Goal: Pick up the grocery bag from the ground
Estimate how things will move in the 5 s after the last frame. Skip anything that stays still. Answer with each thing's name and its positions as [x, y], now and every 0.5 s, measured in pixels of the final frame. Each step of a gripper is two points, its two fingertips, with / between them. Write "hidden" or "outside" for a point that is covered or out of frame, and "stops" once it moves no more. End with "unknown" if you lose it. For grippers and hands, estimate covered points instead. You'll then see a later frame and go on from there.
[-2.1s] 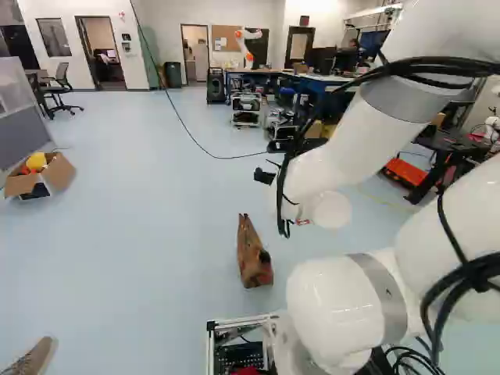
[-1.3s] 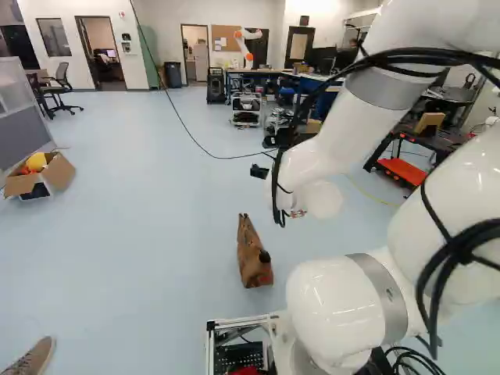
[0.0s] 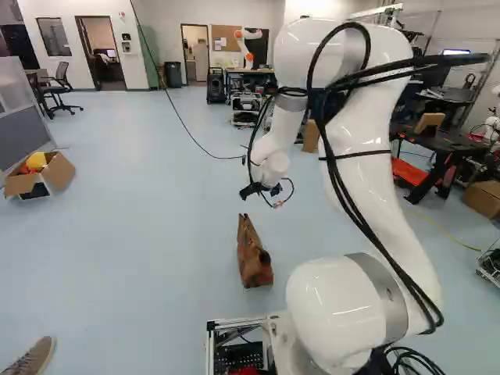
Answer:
robot's right gripper: [241, 197]/[266, 193] [240, 207]/[265, 203] [240, 217]/[263, 213] [238, 226]/[261, 222] [236, 235]/[259, 231] [236, 243]/[258, 239] [238, 246]/[255, 242] [246, 245]/[247, 245] [246, 245]/[247, 245] [246, 244]/[247, 244] [247, 236]/[248, 236]

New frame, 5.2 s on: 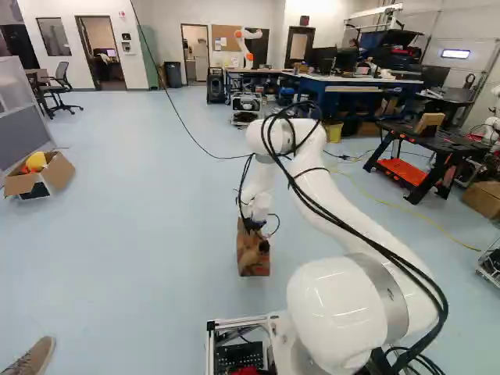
brown paper grocery bag: [253, 246] [253, 238] [253, 230] [254, 220] [254, 209] [255, 201] [256, 195] [258, 191] [261, 184] [266, 177] [271, 172]
robot's right gripper: [247, 233]/[248, 233] [248, 224]/[248, 224] [248, 215]/[249, 215] [249, 205]/[250, 205] [250, 194]/[250, 194] [250, 183]/[251, 183] [251, 181]/[251, 181] [252, 178]/[253, 178] [256, 173]/[257, 173] [262, 168]/[263, 168] [267, 166]/[268, 166]

